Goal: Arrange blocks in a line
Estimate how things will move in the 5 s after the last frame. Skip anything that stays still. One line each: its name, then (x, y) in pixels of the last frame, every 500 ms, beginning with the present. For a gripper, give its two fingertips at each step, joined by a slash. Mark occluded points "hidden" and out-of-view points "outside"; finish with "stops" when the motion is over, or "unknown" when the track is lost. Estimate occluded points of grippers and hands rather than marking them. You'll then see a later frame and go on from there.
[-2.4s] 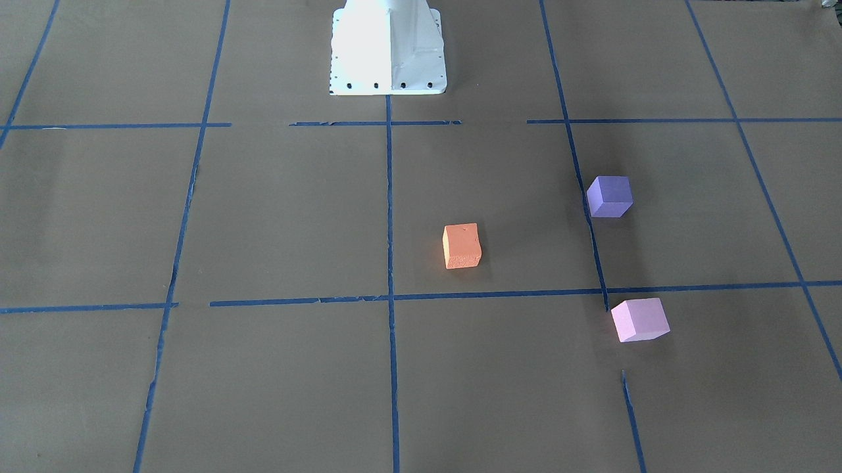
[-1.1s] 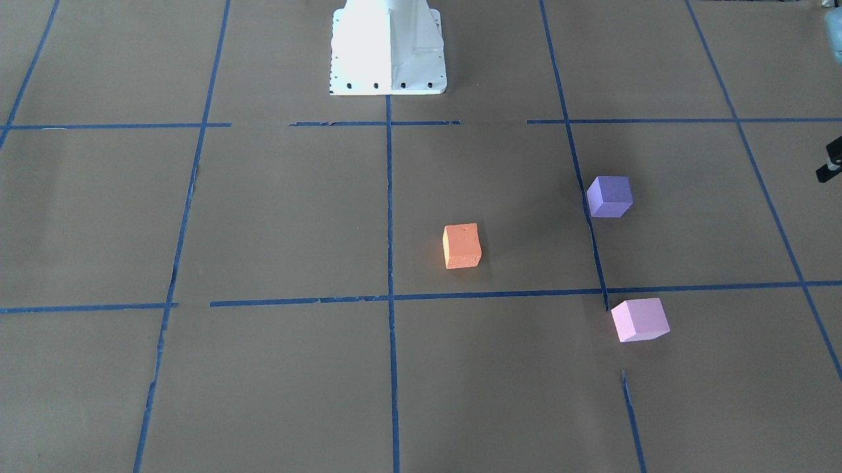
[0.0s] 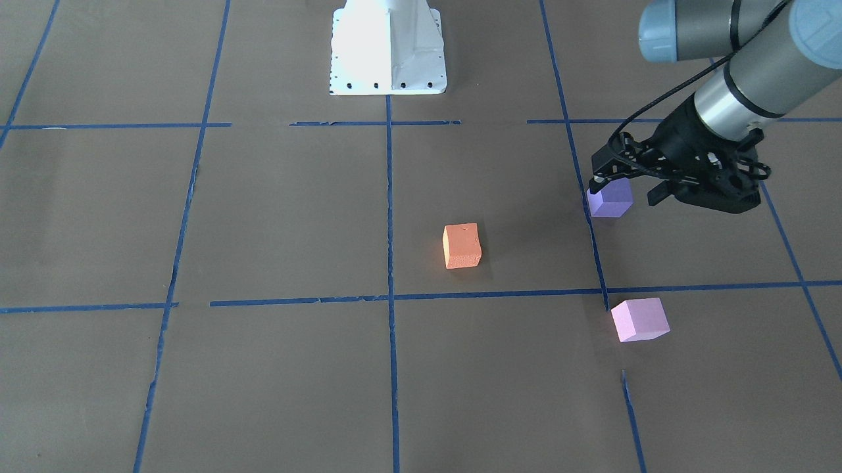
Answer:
orange block: (462, 246) (462, 246) (462, 246) (462, 246) (462, 246) (462, 246) (462, 246) (478, 235) (508, 213) (539, 195) (565, 217)
robot's left gripper: (630, 201)/(575, 190) (596, 205)/(539, 196) (526, 215)/(472, 212) (503, 232)/(453, 234) (491, 239)/(444, 242) (482, 244)/(436, 247) (478, 249)/(435, 252) (473, 254)/(444, 256) (486, 230)/(458, 231) (554, 196)/(525, 196) (589, 229)/(561, 229)

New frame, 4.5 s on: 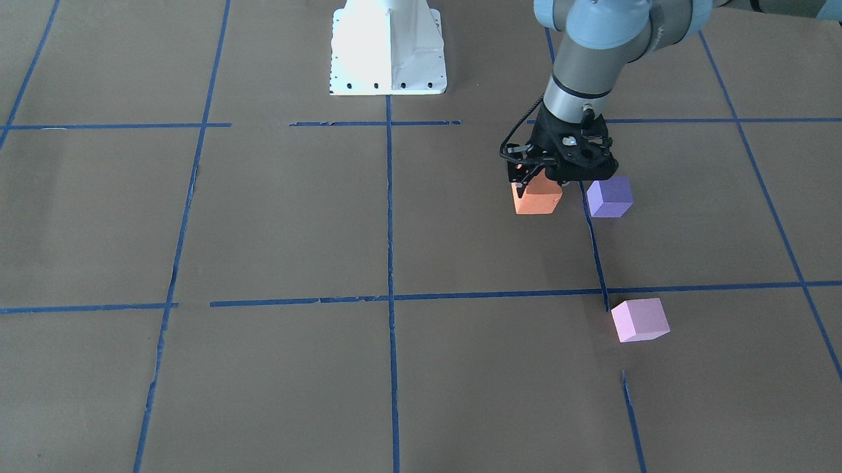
orange block: (537, 193) (563, 215) (588, 238) (610, 252) (620, 248) (628, 245) (625, 246) stops
robot's left gripper: (548, 196)/(519, 196) (588, 225)/(559, 225) (604, 247)/(577, 248) (628, 261)/(601, 262) (637, 258)/(611, 258) (639, 252)/(613, 253) (637, 252)/(611, 254) (637, 253)/(610, 254) (648, 254)/(602, 255) (663, 248)/(614, 245) (769, 250)/(707, 237)

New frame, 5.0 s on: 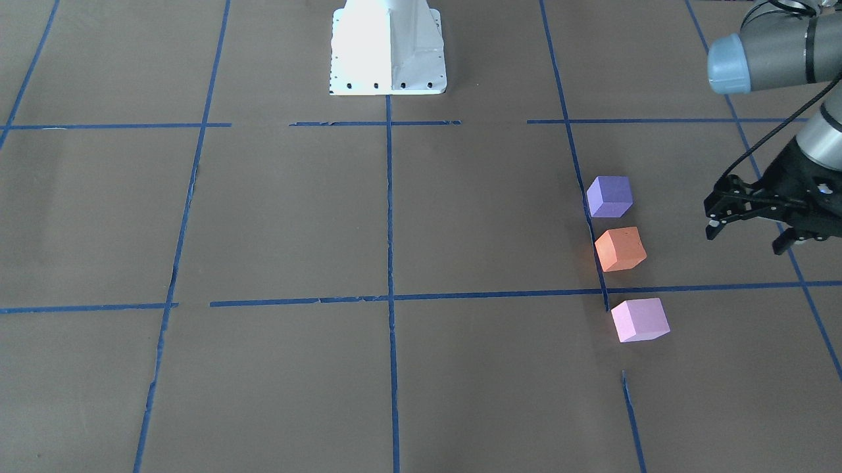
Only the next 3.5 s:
robot's left gripper: (769, 250)/(707, 237) outside outside outside outside stops

